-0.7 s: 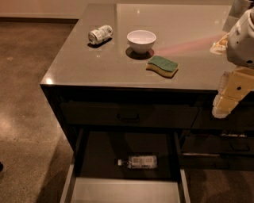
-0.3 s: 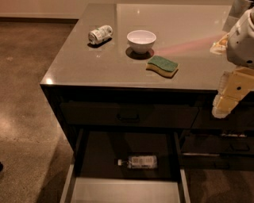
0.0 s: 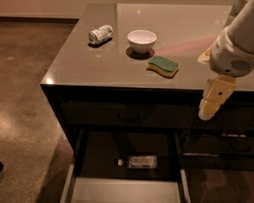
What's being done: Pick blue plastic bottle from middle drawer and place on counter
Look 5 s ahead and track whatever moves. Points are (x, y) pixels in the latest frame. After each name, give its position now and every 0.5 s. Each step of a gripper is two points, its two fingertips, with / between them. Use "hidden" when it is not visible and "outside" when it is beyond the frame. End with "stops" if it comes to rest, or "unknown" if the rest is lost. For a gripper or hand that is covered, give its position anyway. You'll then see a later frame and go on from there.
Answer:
robot gripper: (199, 60)/(204, 118) (175, 91)/(180, 146) (168, 109)/(173, 163) (170, 120)/(174, 174) (166, 123)/(168, 175) (148, 135)/(153, 179) (140, 139)/(146, 180) (137, 141)/(144, 180) (135, 146)/(142, 181) (135, 151)/(140, 177) (135, 153)/(137, 172)

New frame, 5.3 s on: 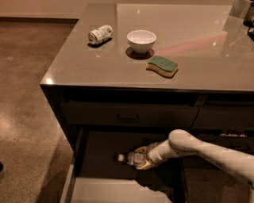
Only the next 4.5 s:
clear plastic bottle with blue label: (141, 159) (148, 156) (155, 140) (159, 116) (158, 91) (136, 76) (115, 61) (100, 53) (95, 63) (93, 62)
robot gripper: (135, 151)/(137, 168) (142, 147)/(144, 167) (148, 130)/(152, 151) (151, 105)/(156, 128) (147, 80)/(154, 103) (127, 66)/(135, 88) (108, 51)/(116, 72) (93, 44)/(101, 64) (90, 55)/(96, 73) (87, 54)/(98, 76)

